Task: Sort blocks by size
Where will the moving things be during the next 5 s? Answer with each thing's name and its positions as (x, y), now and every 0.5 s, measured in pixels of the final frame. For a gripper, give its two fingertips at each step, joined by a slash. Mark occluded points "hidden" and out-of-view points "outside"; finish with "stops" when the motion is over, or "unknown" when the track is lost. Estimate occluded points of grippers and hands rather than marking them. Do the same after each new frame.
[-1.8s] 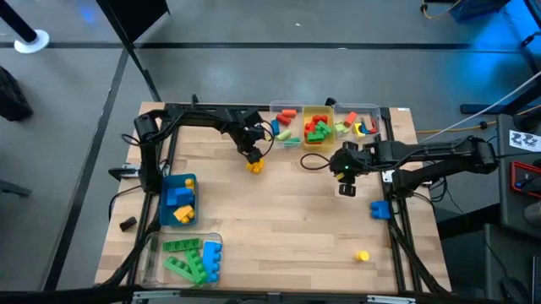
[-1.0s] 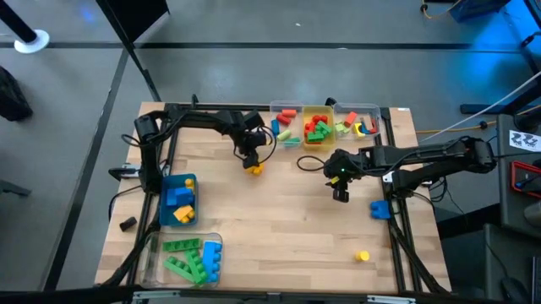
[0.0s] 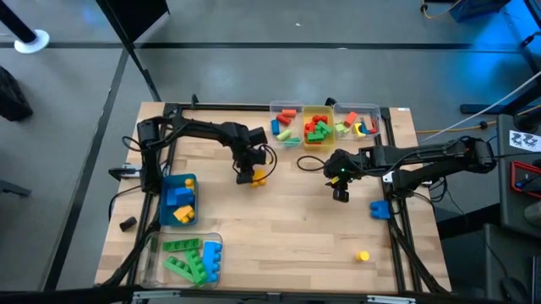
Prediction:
yellow toy brick: (258, 177) (256, 169) (226, 179) (194, 204) (176, 209) stops
robot's left gripper: (253, 177)/(252, 182) (252, 177)/(252, 177) (214, 186)/(214, 186) (192, 202)/(193, 202) (173, 207)/(174, 210) (181, 202)/(182, 208) (255, 166)/(256, 172) (268, 160)/(268, 166) (270, 159)/(270, 165) (252, 147)/(252, 153) (219, 153)/(219, 158)
robot's right gripper: (326, 184)/(326, 177) (326, 184)/(327, 177) (327, 185)/(328, 178) (327, 185)/(328, 178) (327, 185)/(328, 178) (334, 185)/(334, 178) (360, 188)/(366, 184) (356, 213)/(361, 208) (349, 240)/(353, 235) stops

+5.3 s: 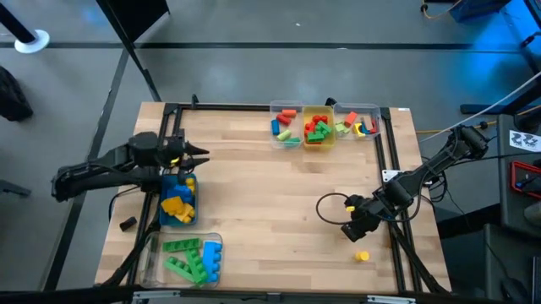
robot's right gripper: (352, 238)/(357, 235) (350, 239)/(355, 236) (349, 238)/(354, 235) (349, 238)/(354, 235) (364, 244)/(371, 241) (361, 256)/(368, 254) (356, 258)/(371, 253) (356, 256)/(369, 252) stops

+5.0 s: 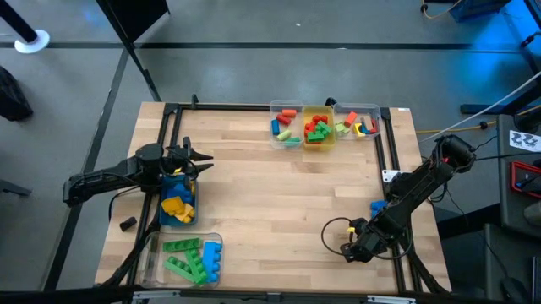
yellow cylinder block: hidden hidden hidden hidden hidden (330, 183) (313, 141) (300, 117) (295, 124) (292, 129) (292, 129)
robot's right gripper: (357, 260)/(368, 257) (357, 261)/(369, 257) (359, 260)/(367, 258) (355, 254)/(361, 253) (346, 230)/(353, 229) (331, 190)/(337, 188) (313, 148)/(318, 143) (301, 124)/(306, 119) (295, 125)/(303, 116) (308, 165)/(313, 155) (328, 183)/(333, 178)

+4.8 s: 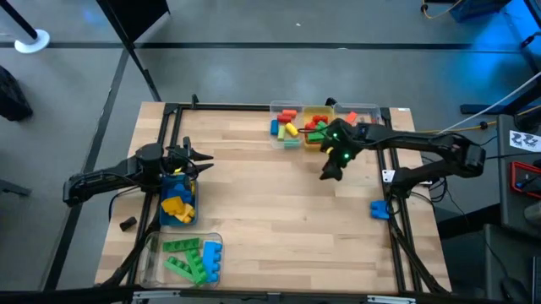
blue toy brick: (380, 209) (380, 209) (380, 209) hidden hidden hidden (311, 217) stops
robot's right gripper: (319, 178)/(322, 170) (356, 195)/(363, 186) (379, 207)/(379, 205) (382, 209)/(382, 208) (384, 213)/(384, 212) (357, 218)/(358, 216) (301, 212)/(301, 211) (279, 203)/(279, 201) (304, 212)/(304, 211) (323, 232)/(323, 231) (320, 240)/(327, 234)

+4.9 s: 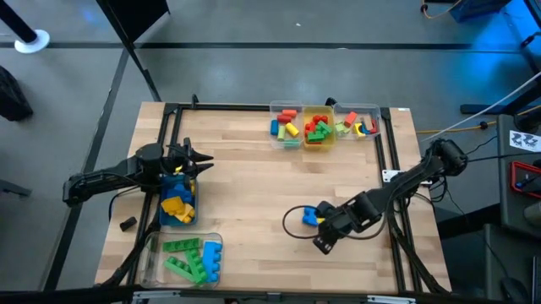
robot's right gripper: (321, 239)/(326, 234) (320, 238)/(325, 231) (324, 241)/(327, 238) (320, 227)/(323, 225) (317, 224)/(320, 222) (314, 222)/(317, 221) (310, 217)/(313, 216) stops

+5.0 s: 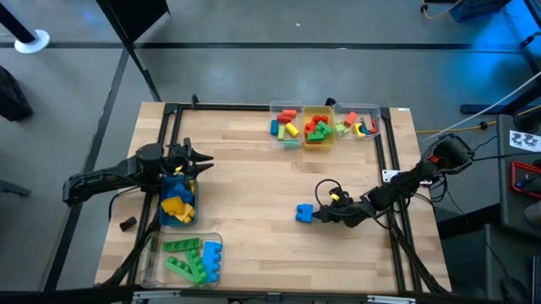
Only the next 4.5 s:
blue toy brick: (304, 213) (302, 214) (300, 214) (294, 215) (291, 212) (289, 207) (287, 203) stops
robot's left gripper: (213, 160)/(214, 165) (213, 160)/(214, 165) (213, 160)/(214, 165) (213, 160)/(214, 165) (213, 160)/(214, 165) (213, 161)/(213, 166) (216, 167)/(215, 173) (246, 179)/(244, 185) (277, 192)/(275, 198) (285, 196)/(283, 202)
robot's right gripper: (312, 215)/(314, 215) (308, 218)/(311, 218) (302, 219)/(305, 219) (296, 222)/(299, 222) (291, 214)/(292, 214) (291, 213)/(291, 213) (293, 212)/(293, 212) (303, 206)/(304, 206) stops

